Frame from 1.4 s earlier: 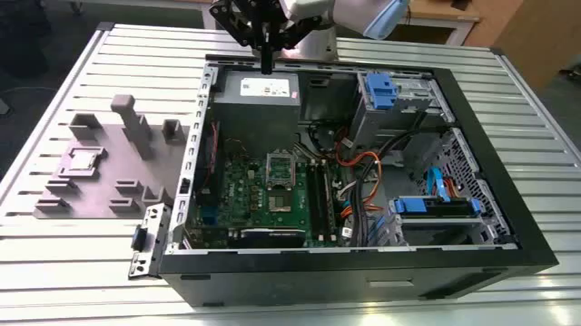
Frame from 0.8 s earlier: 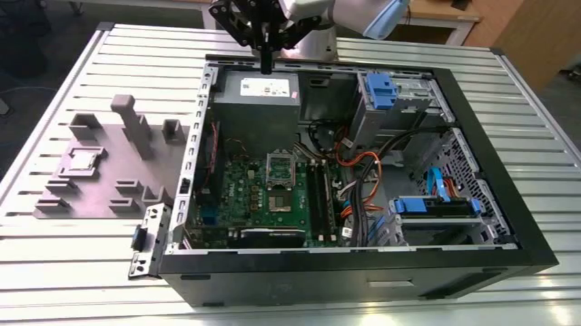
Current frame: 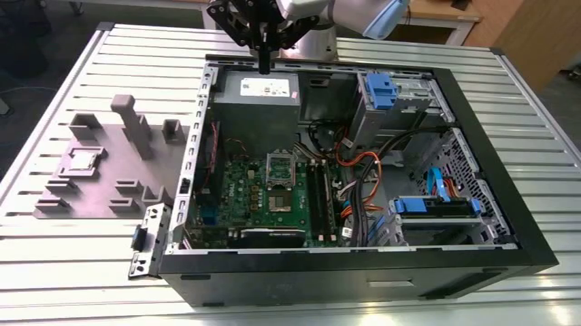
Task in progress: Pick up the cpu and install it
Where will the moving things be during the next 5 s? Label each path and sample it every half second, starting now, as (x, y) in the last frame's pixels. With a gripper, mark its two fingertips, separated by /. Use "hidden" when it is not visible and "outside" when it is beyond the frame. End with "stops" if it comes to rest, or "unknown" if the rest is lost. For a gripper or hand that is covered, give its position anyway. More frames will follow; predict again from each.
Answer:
gripper: (267, 73)/(266, 73) (265, 74)/(265, 74) (264, 75)/(264, 75) (263, 75)/(262, 75) (260, 75)/(259, 75) (257, 75)/(257, 75) (256, 75)/(255, 75) stops

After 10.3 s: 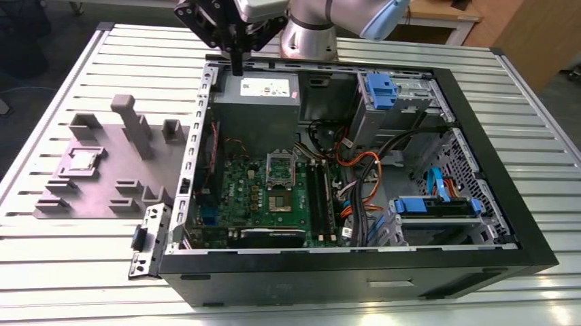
gripper: (241, 75)/(240, 75) (240, 75)/(239, 75) (239, 75)/(238, 75) (237, 75)/(237, 75) (235, 75)/(235, 75) (231, 75)/(231, 75) (228, 75)/(228, 75) (227, 75)/(226, 75) stops

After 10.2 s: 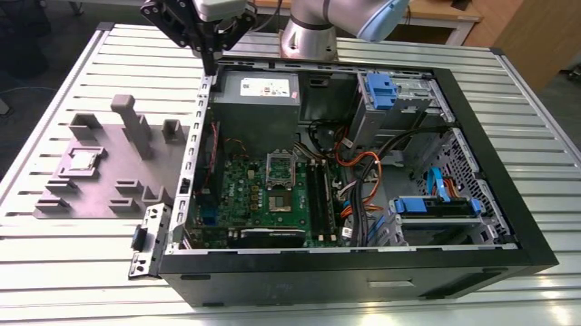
gripper: (214, 75)/(214, 75) (213, 75)/(213, 75) (211, 75)/(211, 75) (210, 75)/(210, 75) (208, 75)/(208, 75) (207, 75)/(206, 75) (205, 75)/(205, 75) (204, 75)/(203, 75) (202, 75)/(201, 75) (199, 75)/(198, 75) (197, 75)/(196, 75)

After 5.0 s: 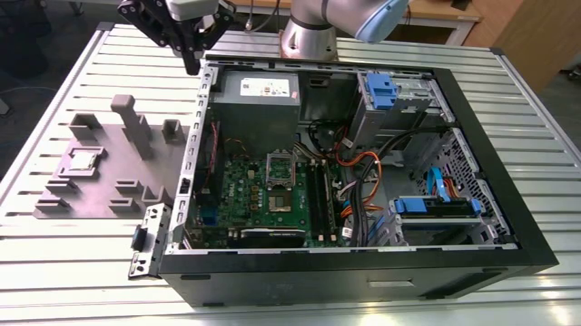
gripper: (197, 75)/(196, 75) (194, 75)/(194, 75) (193, 75)/(192, 75) (191, 75)/(190, 75) (189, 75)/(189, 75) (188, 75)/(188, 75) (186, 75)/(186, 75) (183, 75)/(183, 75) (181, 75)/(181, 75) stops

